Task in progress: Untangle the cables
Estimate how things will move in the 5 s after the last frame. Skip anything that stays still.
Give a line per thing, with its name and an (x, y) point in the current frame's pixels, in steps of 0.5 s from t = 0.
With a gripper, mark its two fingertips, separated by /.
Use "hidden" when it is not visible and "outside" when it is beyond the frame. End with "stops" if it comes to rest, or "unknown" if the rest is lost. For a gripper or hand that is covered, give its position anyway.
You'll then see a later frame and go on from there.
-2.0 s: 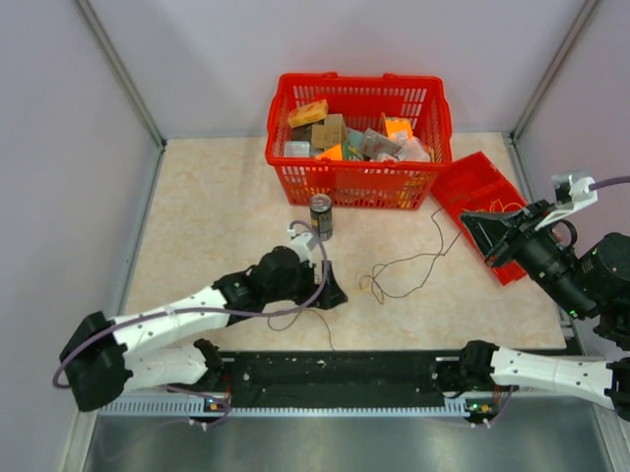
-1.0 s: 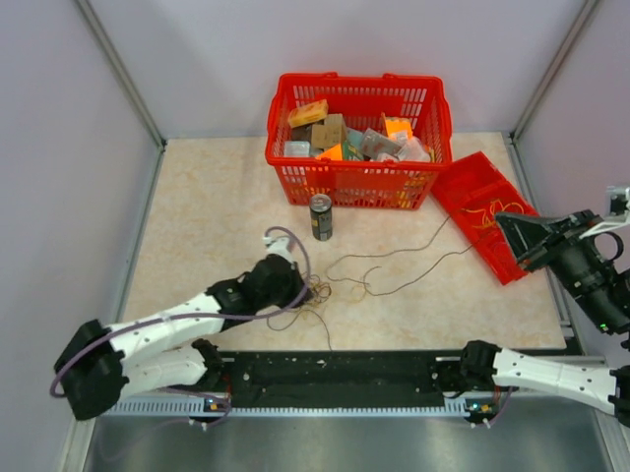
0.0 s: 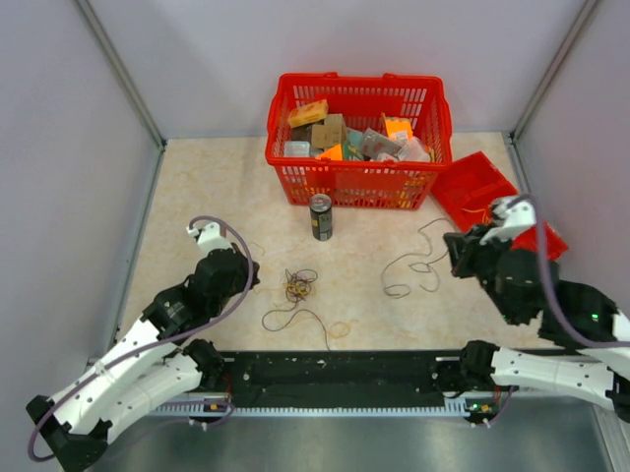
dark brown cable: (417, 263) (403, 294) (401, 307) (400, 312) (399, 314) (398, 312) (395, 307) (392, 299) (393, 301) (392, 306) (420, 264)
yellow cable: (285, 279) (286, 281) (287, 282) (287, 282) (287, 282) (289, 283) (297, 291) stops
robot's left gripper: (256, 265)/(256, 265) (258, 281)/(258, 281) (265, 283)/(265, 283) (271, 285)/(271, 285) (273, 287)/(273, 287) (272, 286)/(272, 286) (275, 290)/(289, 287) (281, 290)/(299, 288) stops
robot's right gripper: (446, 233)/(447, 233) (434, 265)/(434, 265) (402, 291)/(410, 291) (387, 311)/(422, 308) (386, 316)/(406, 314) (389, 288)/(408, 289) (365, 306)/(396, 300) (390, 284)/(424, 286) (375, 291)/(406, 291) (384, 297)/(385, 297) (417, 255)/(417, 255)

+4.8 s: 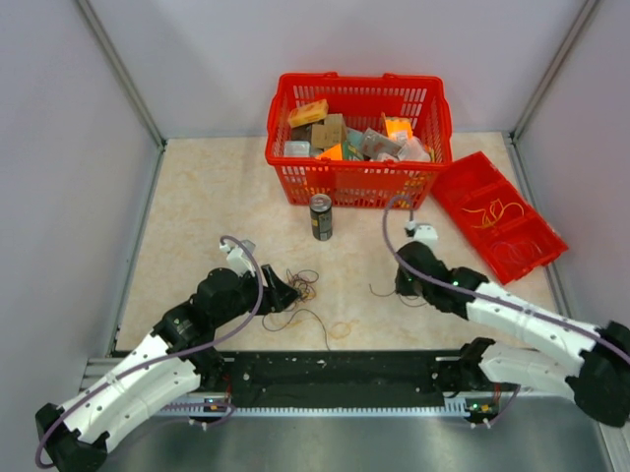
dark brown cable: (404, 292) (454, 208) (471, 178) (467, 183) stops
yellow cable: (317, 308) (317, 308) (317, 308) (317, 308) (317, 308) (317, 308) (317, 308) (317, 308) (317, 308) (322, 304) (332, 297)
robot's left gripper: (282, 294)/(300, 292) (285, 296)/(300, 294) (286, 300)/(305, 298) (286, 299)/(305, 298) (283, 299)/(302, 298) (278, 296)/(297, 294) (283, 303)/(297, 301) (283, 316)/(302, 312) (287, 316)/(307, 313) (300, 302)/(316, 303) (329, 309)/(345, 319)
robot's right gripper: (397, 280)/(398, 280) (472, 193)/(472, 193) (462, 156)/(462, 156) (470, 181)/(471, 181) (455, 172)/(473, 186) (433, 258)/(446, 265) (349, 322)/(364, 315) (337, 328)/(353, 322) (332, 325)/(339, 323) (346, 313)/(346, 313) (355, 284)/(355, 284)

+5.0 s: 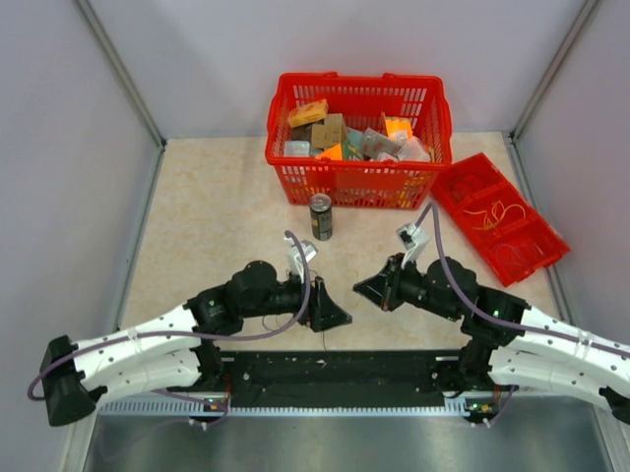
yellow cable: (333, 297) (344, 297) (340, 293) (330, 279) (329, 276) (335, 276) (348, 280) (357, 282) (372, 280) (396, 275) (401, 271)
yellow cable: hidden hidden (299, 300) (302, 292) (304, 290) (305, 291) (312, 295) hidden hidden (312, 293) (320, 297)
dark brown cable: (298, 301) (298, 301) (298, 301) (298, 301) (298, 301) (299, 301) (306, 302) (312, 302) (314, 301) (312, 301) (317, 302)
robot's left gripper: (334, 306)/(350, 317) (343, 308)/(362, 321) (354, 297)/(354, 297) (340, 254)/(340, 254) (339, 245)/(339, 245) (337, 249)/(337, 249) (289, 261)/(313, 266) (313, 300)/(334, 305) (333, 309)/(333, 309) (301, 298)/(301, 298) (266, 275)/(266, 275)
robot's right gripper: (355, 285)/(355, 285) (365, 283)/(365, 283) (372, 284)/(372, 284) (349, 317)/(362, 299) (339, 305)/(354, 287) (323, 278)/(326, 275) (331, 274)/(331, 273) (336, 274)/(336, 274) (349, 272)/(349, 271) (373, 254)/(373, 254) (374, 247)/(375, 246)

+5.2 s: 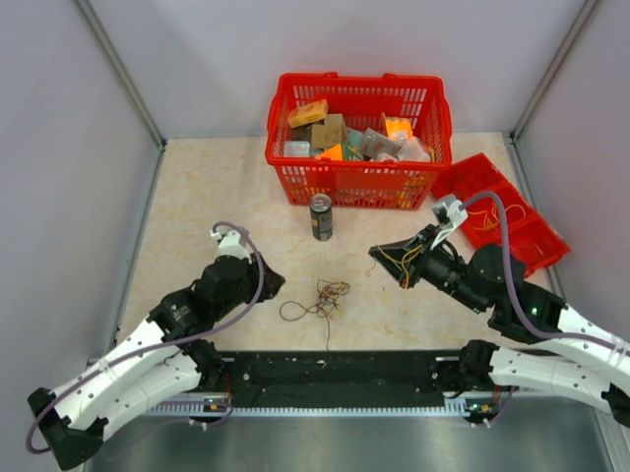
yellow cable: (396, 269) (392, 263) (410, 257) (418, 259) (401, 272) (419, 284) (419, 296) (418, 299) (418, 299) (420, 296) (423, 289)
yellow cable: (328, 300) (347, 303) (348, 304) (329, 298) (320, 295) stops
dark brown cable: (322, 304) (343, 305) (349, 308) (331, 303) (320, 299) stops
robot's left gripper: (271, 280)/(282, 279) (318, 293)/(338, 294) (346, 303)/(353, 302) (292, 275)/(299, 273) (262, 275)/(278, 271) (286, 282)/(302, 281) (327, 298)/(343, 302) (329, 295)/(345, 299) (327, 294)/(342, 298) stops
robot's right gripper: (370, 248)/(370, 248) (358, 242)/(358, 242) (359, 234)/(359, 234) (378, 231)/(378, 230) (405, 256)/(406, 256) (406, 301)/(408, 301) (392, 293)/(425, 298) (430, 291)/(457, 315) (414, 293)/(440, 314) (407, 272)/(433, 292) (410, 267)/(418, 271)

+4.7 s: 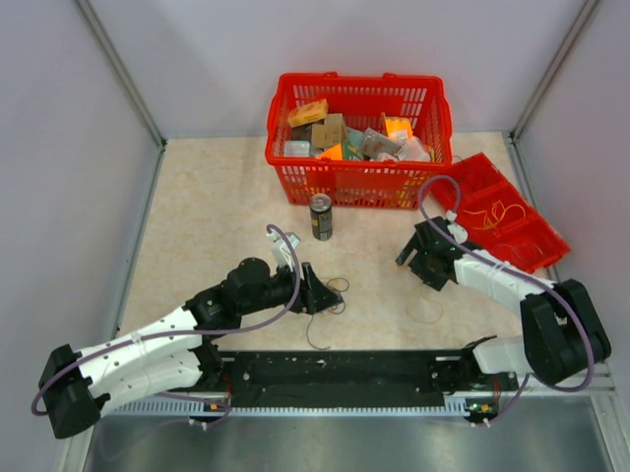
yellow cable: (421, 293) (424, 286) (465, 219) (482, 201) (490, 203) (493, 210) (493, 213) (494, 211) stops
robot's left gripper: (325, 295)/(341, 298) (321, 295)/(338, 299) (318, 296)/(334, 301) (318, 296)/(334, 302) (315, 297)/(330, 304) (309, 297)/(322, 305) (310, 299)/(325, 305) (300, 296)/(320, 299) (293, 296)/(316, 298) (305, 293)/(319, 294) (312, 284)/(312, 284)
robot's right gripper: (401, 264)/(424, 281) (419, 270)/(419, 271) (462, 218)/(462, 219) (496, 187)/(496, 187) (498, 207)/(498, 207) (509, 215)/(509, 215) (496, 213)/(499, 215) (500, 190)/(521, 206) (415, 253)/(438, 258) (339, 311)/(352, 306) (329, 309)/(343, 305)

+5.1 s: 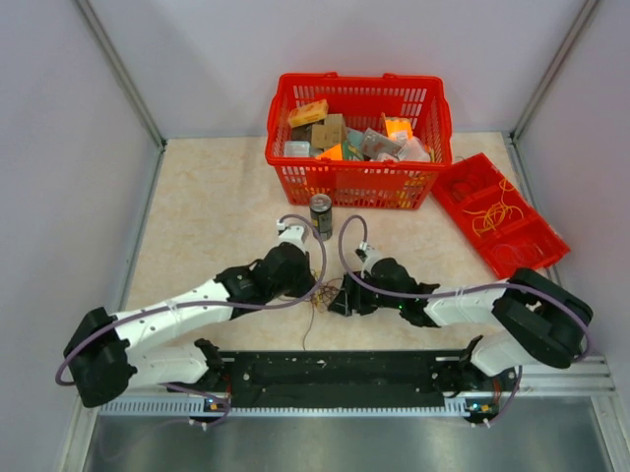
yellow cable: (317, 291) (277, 253) (198, 212) (274, 260) (321, 320) (320, 310) (319, 299) (324, 290) (338, 281) (353, 272) (360, 273)
dark brown cable: (323, 299) (326, 278) (324, 276) (321, 289) (327, 288) (326, 290) stops
robot's left gripper: (314, 282)/(314, 282) (256, 238)/(256, 238) (192, 204)/(192, 204) (266, 248)/(266, 248) (307, 302)/(307, 302) (316, 293)/(316, 293) (317, 285)/(317, 285) (306, 277)/(323, 281) (304, 272)/(318, 281) (346, 293)/(362, 305) (363, 290)/(363, 290)
robot's right gripper: (328, 307)/(342, 304) (339, 292)/(339, 292) (337, 288)/(345, 288) (337, 298)/(359, 290) (344, 304)/(362, 280) (307, 322)/(322, 292) (310, 300)/(324, 286) (320, 290)/(321, 289) (335, 277)/(335, 277) (344, 273)/(344, 273) (352, 273)/(360, 271)

